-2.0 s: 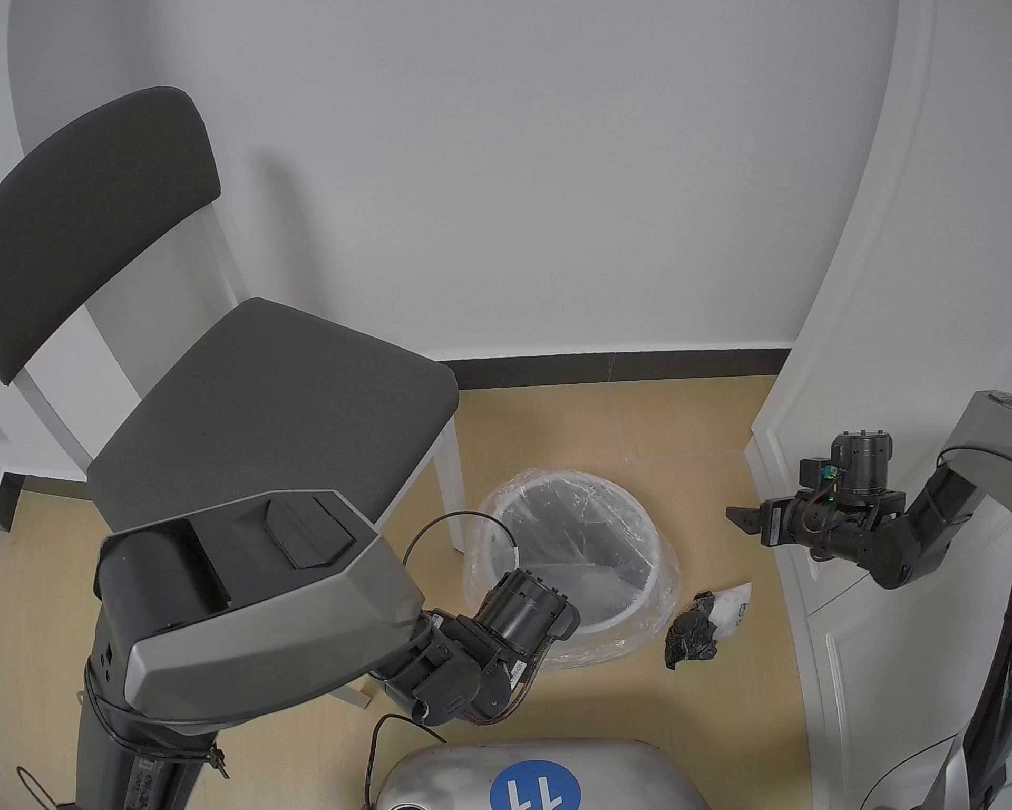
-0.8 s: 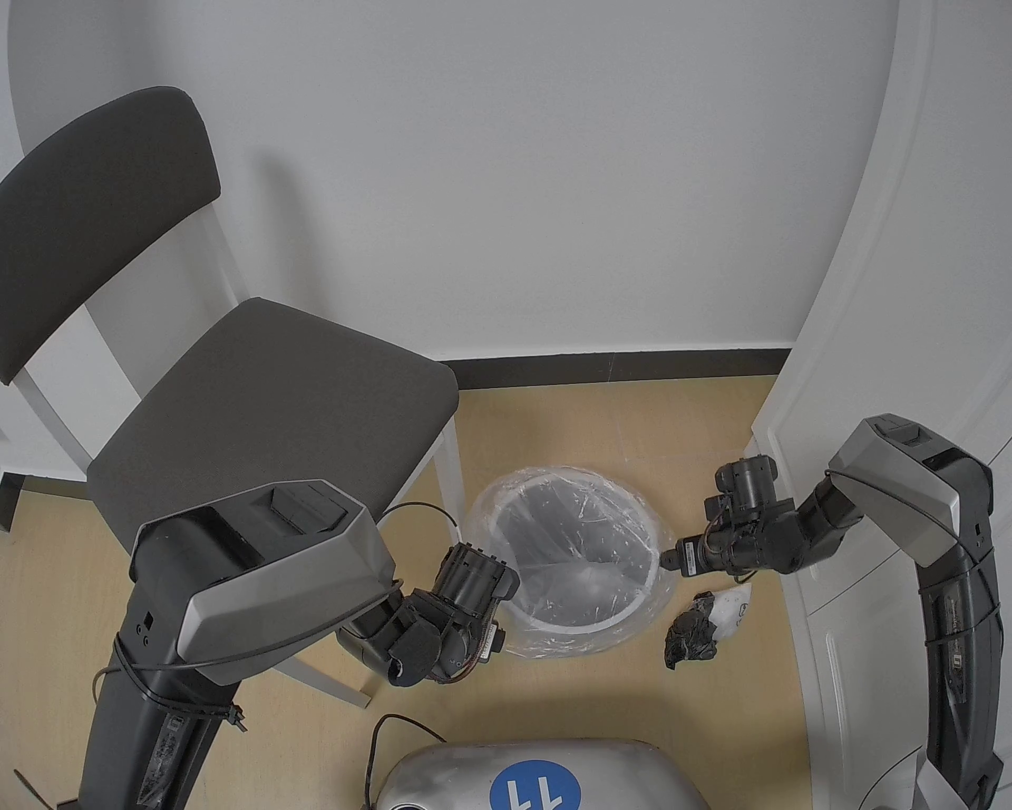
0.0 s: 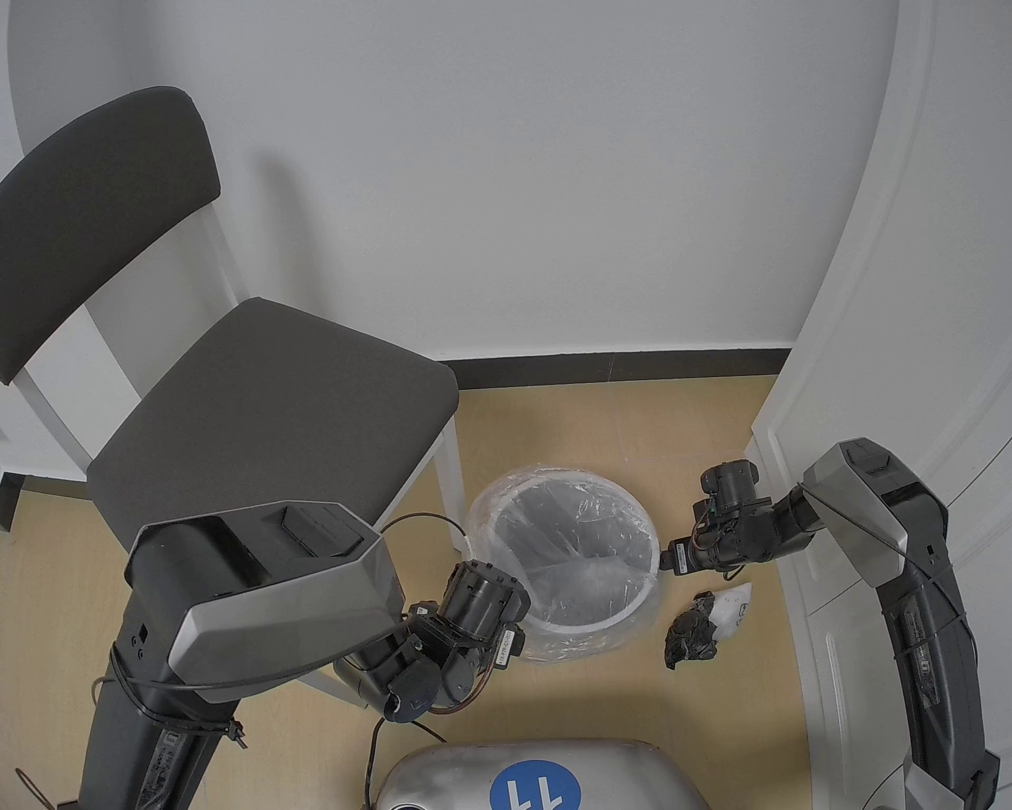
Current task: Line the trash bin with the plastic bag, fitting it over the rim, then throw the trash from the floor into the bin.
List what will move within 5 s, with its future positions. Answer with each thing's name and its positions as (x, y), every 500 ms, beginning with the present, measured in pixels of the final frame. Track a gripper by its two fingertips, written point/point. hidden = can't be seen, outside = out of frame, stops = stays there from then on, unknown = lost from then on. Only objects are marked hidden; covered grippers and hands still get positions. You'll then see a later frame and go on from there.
robot's left gripper: (435, 608)/(509, 628) (499, 553)/(574, 578) (513, 539)/(579, 569) (516, 558)/(579, 587) (557, 580)/(623, 612) (527, 563)/(595, 590) (516, 588)/(584, 613) (523, 559)/(593, 582) (509, 515)/(575, 539) (477, 485)/(535, 513) (461, 484)/(518, 508)

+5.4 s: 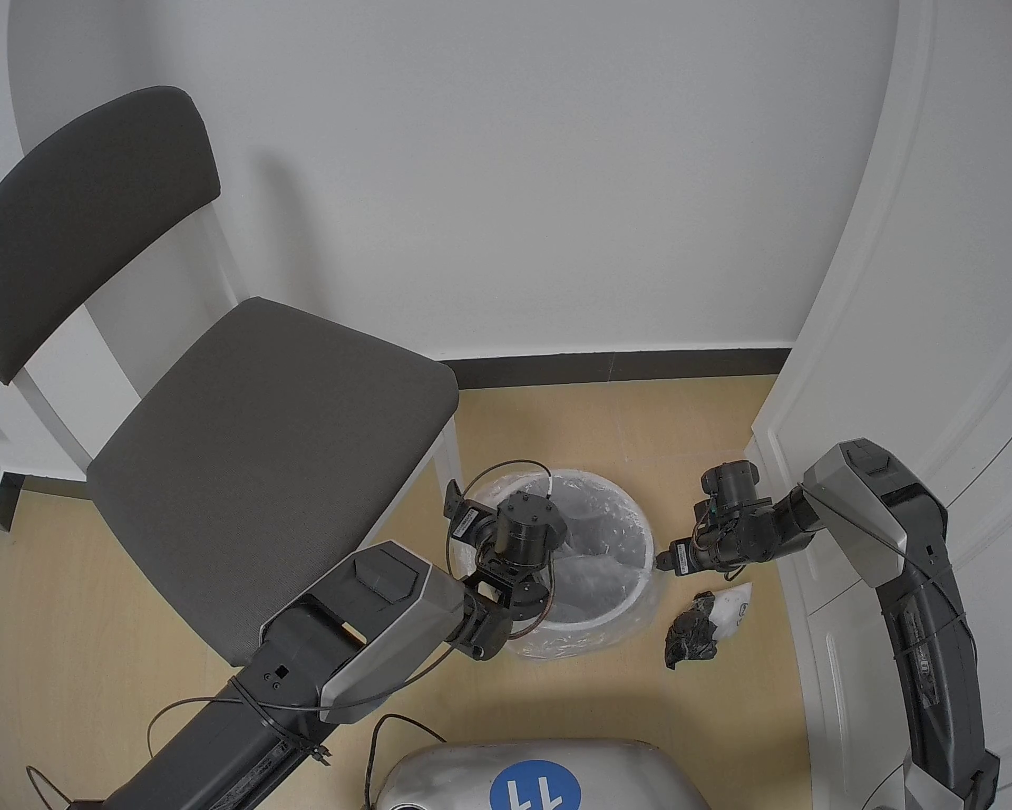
clear plastic bag: (560, 563) (559, 561) (558, 559) (559, 558) (560, 558) (560, 558) (559, 556) (556, 531) (555, 515) (556, 524) (558, 547)
round grey trash bin: (566, 558) (565, 557) (565, 556) (564, 555) (564, 555) (564, 555) (564, 553) (561, 528) (560, 514) (561, 522) (563, 544)
crumpled black and white trash: (705, 625) (705, 625) (705, 625) (705, 625) (705, 625) (705, 625) (705, 622) (702, 599) (700, 585) (701, 593) (704, 615)
robot's left gripper: (454, 487)/(511, 512) (487, 471)/(548, 497) (493, 466)/(556, 490) (497, 466)/(564, 491) (504, 466)/(583, 496) (427, 462)/(537, 502) (208, 432)/(320, 451) (155, 431)/(255, 444) (160, 420)/(259, 425) (169, 400)/(266, 395) (60, 352)/(153, 353)
robot's right gripper: (658, 563)/(710, 551) (665, 548)/(717, 537) (661, 550)/(712, 538) (663, 542)/(709, 534) (714, 475)/(760, 477) (759, 503)/(821, 500) (780, 505)/(846, 499) (780, 515)/(845, 509) (763, 516)/(824, 517) (768, 535)/(827, 538) (765, 545)/(823, 547)

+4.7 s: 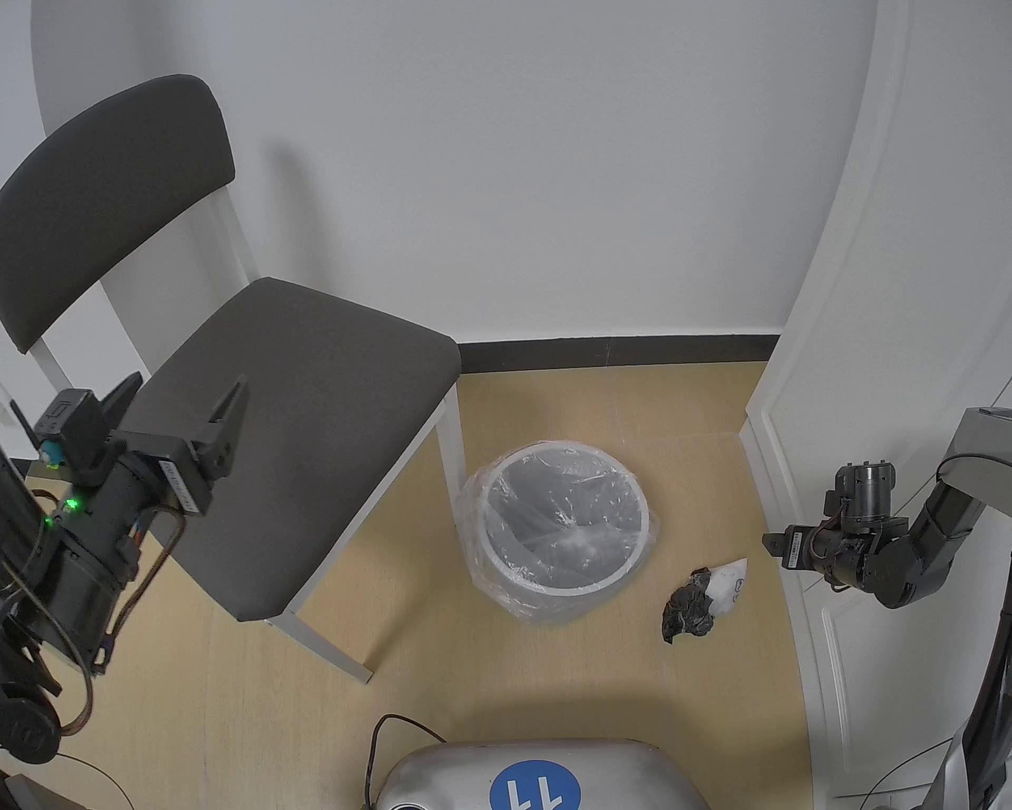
clear plastic bag: (557, 530) (560, 558) (560, 558) (555, 541) (551, 524) (549, 503) stops
round grey trash bin: (561, 528) (564, 555) (564, 555) (560, 539) (556, 524) (553, 503) stops
crumpled black and white trash: (702, 600) (705, 625) (705, 625) (701, 610) (697, 595) (693, 576) (693, 576) (694, 581) (699, 520) (704, 460) (690, 387)
robot's left gripper: (139, 382)/(239, 385) (52, 383)/(143, 397) (30, 404)/(106, 411) (44, 404)/(121, 413) (91, 430)/(170, 466) (98, 433)/(178, 473) (103, 437)/(184, 479) (108, 440)/(191, 484) (107, 438)/(189, 481) (103, 433)/(183, 473) (117, 436)/(200, 461)
robot's right gripper: (768, 538)/(827, 541) (762, 551)/(820, 553) (752, 564)/(807, 575) (726, 548)/(779, 562) (716, 534)/(766, 553) (684, 541)/(736, 555) (670, 564)/(722, 566) (671, 582)/(720, 581) (698, 583)/(701, 582) (705, 529)/(709, 529) (711, 415)/(714, 411)

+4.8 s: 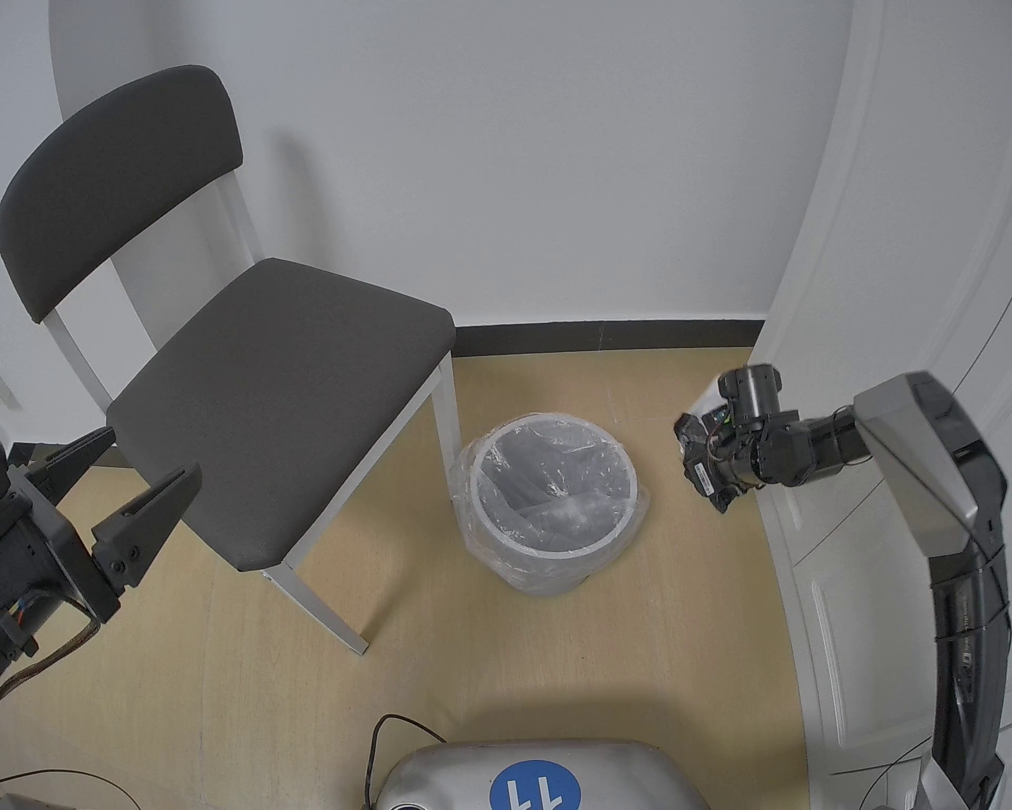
crumpled black and white trash: (707, 424) (664, 332) (544, 403) (555, 445) (566, 486) stops
robot's left gripper: (114, 437)/(195, 470) (120, 434)/(203, 454) (120, 427)/(204, 439) (120, 424)/(203, 432) (121, 425)/(204, 433) (121, 425)/(204, 433) (122, 427)/(205, 435) (127, 432)/(211, 442) (169, 440)/(262, 454) (108, 380)/(203, 379) outside/(54, 359)
robot's right gripper: (709, 463)/(712, 461) (701, 366)/(702, 360) (595, 406)/(591, 403) (591, 455)/(588, 451) (615, 475)/(596, 458) (631, 487)/(580, 441) (633, 479)/(585, 428) (637, 442)/(654, 362) (773, 353)/(846, 330) (886, 399)/(945, 420) (966, 438)/outside

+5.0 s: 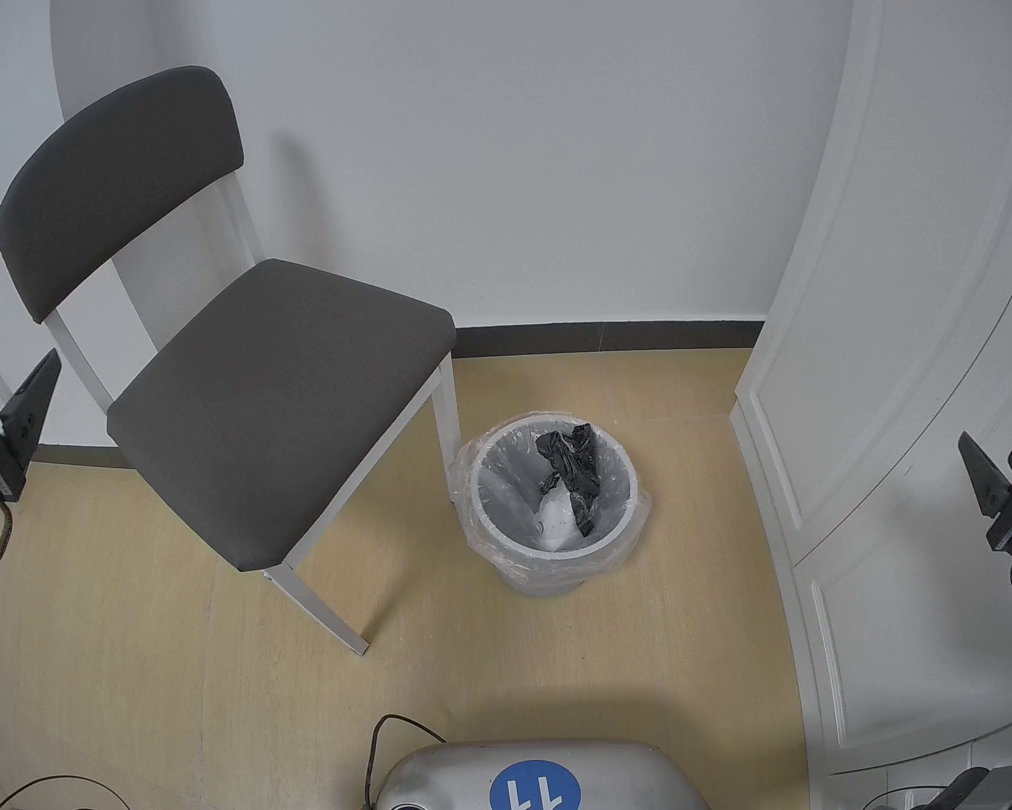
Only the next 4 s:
robot's left gripper: outside/(54, 359) outside outside outside outside/(43, 655) (41, 676)/(112, 712) stops
robot's right gripper: (966, 438)/outside outside outside outside outside outside (973, 658)/outside (947, 685)/(1006, 637) (948, 683)/(999, 645)

